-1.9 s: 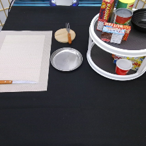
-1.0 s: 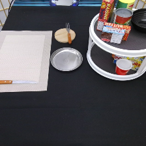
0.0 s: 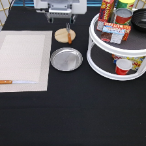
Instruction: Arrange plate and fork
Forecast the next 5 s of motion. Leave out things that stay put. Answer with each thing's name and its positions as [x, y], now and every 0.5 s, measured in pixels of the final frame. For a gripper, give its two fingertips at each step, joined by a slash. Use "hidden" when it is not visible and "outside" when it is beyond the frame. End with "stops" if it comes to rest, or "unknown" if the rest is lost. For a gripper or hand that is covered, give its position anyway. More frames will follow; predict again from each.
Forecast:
round metal plate: [66, 59] [66, 59] [66, 59] [66, 59] [66, 59] [66, 60] [64, 61] [60, 61] [55, 60] [49, 59] [42, 58]
gripper: [53, 24]/[70, 24] [53, 37]/[71, 37] [54, 48]/[71, 48] [54, 56]/[70, 55] [56, 59]/[71, 58] [56, 60]/[71, 60] [54, 61]/[69, 61] [50, 62]/[65, 61] [45, 61]/[60, 60] [39, 60]/[54, 58] [32, 61]/[48, 60]

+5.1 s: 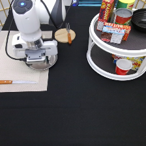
round metal plate: [41, 59] [34, 60] [26, 60] [20, 58] [18, 58] stops
gripper: [31, 61]/[46, 60] [24, 62]/[40, 62] [17, 61]/[32, 62] [10, 59]/[25, 60] [8, 58]/[23, 60] [5, 58]/[22, 59] [12, 49]/[30, 50] [19, 41]/[37, 41] [29, 31]/[47, 31] [42, 25]/[59, 25] [56, 21]/[72, 22]

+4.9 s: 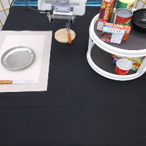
fork with wooden handle: [69, 34] [69, 34] [69, 34] [69, 34] [69, 34] [69, 34] [69, 34] [69, 34] [68, 34] [63, 32] [58, 30]
gripper: [54, 22]/[70, 23] [60, 22]/[75, 22] [62, 25]/[76, 24] [62, 28]/[76, 27] [61, 32]/[74, 31] [60, 35]/[74, 34] [60, 36]/[74, 35] [61, 36]/[73, 35] [65, 36]/[69, 36] [66, 35]/[68, 34] [59, 31]/[61, 32]

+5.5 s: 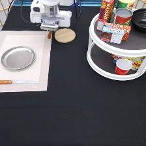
fork with wooden handle: [52, 28] [45, 28] [40, 28] [38, 28] [35, 28] [32, 28] [28, 29] [24, 35] [24, 38] [25, 37] [25, 36]
gripper: [50, 31]/[52, 31] [41, 30]/[44, 31] [36, 29]/[38, 30] [36, 29]/[37, 30] [33, 28]/[34, 29] [29, 27]/[30, 29] [26, 30]/[26, 31] [21, 35]/[22, 36] [22, 38]/[22, 39] [23, 35]/[23, 37] [23, 37]/[23, 38]

